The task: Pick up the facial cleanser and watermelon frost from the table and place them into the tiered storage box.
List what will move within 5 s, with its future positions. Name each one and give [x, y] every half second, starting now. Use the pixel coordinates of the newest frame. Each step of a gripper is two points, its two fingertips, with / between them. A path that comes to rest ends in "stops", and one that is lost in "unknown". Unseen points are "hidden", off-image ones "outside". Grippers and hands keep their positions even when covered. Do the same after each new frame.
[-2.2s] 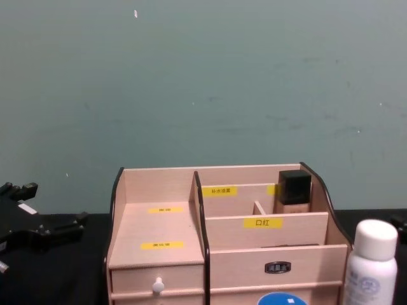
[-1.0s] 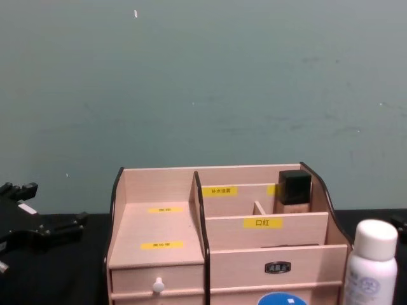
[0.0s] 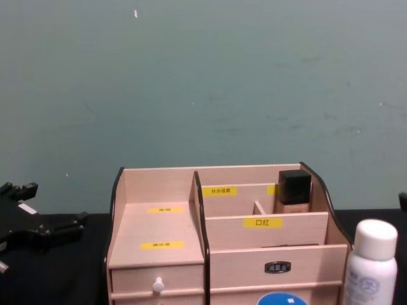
robot's right gripper: [406, 201]/outside outside outside [398, 265]/outside [380, 304]/outside [354, 292]/[390, 258] [335, 291]/[371, 257] [334, 292]/[370, 259] [339, 285]/[364, 263] [340, 284]/[363, 264] [348, 275]/[370, 256]

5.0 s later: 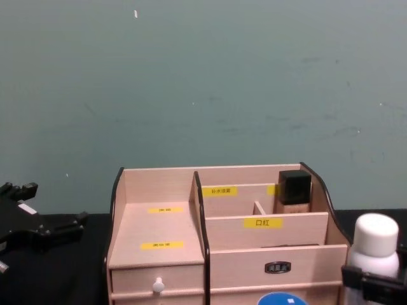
white spray bottle: [371, 283] [374, 240] [332, 182] [274, 160] [238, 150] [237, 152] [236, 153] [236, 159] [236, 167] [237, 181] [237, 193]
robot's right gripper: [348, 275]/[370, 256] [351, 231]/[374, 212] [310, 169]/[334, 153] [249, 146]/[274, 132] [212, 138]/[237, 125] [216, 140]/[240, 128] [216, 140]/[241, 129] [215, 144]/[239, 133] [216, 155]/[241, 144] [218, 171]/[241, 160] [218, 184]/[241, 172]

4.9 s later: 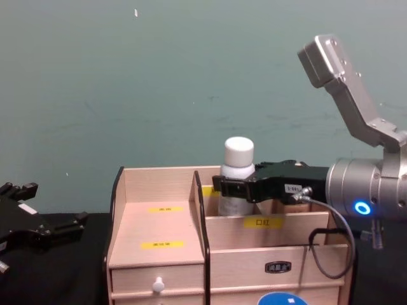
robot's right gripper: [218, 182]/[241, 171] [218, 183]/[242, 172] [212, 187]/[249, 168] [234, 161]/[271, 140] [268, 182]/[306, 155] [305, 268]/[341, 229] outside/[338, 285] outside/[325, 292] outside/[315, 293] outside/[308, 294] outside/[302, 297]

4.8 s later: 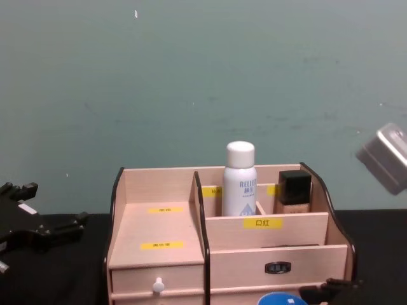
clear jar with blue lid: [279, 304] [279, 304] [278, 304] [273, 304] [269, 304] [252, 288] [213, 241] [179, 220] [161, 212] [163, 212] [159, 214]
robot's right gripper: outside/[305, 295] outside/[300, 297] outside/[300, 298] outside/[295, 303] outside/[294, 300] [252, 289]/[277, 259] [207, 234]/[234, 206] [165, 210]/[194, 185] [152, 204]/[181, 182] [154, 204]/[182, 183] [150, 207]/[177, 186]

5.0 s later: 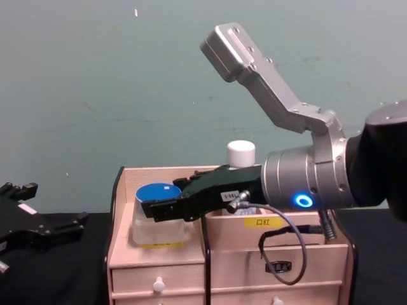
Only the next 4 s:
robot's right gripper: [150, 207]/[177, 186] [150, 211]/[178, 191] [148, 210]/[188, 181] [165, 171]/[205, 143] [246, 126]/[287, 103] [361, 110]/outside [380, 152]/outside [379, 166]/outside [378, 165]/outside

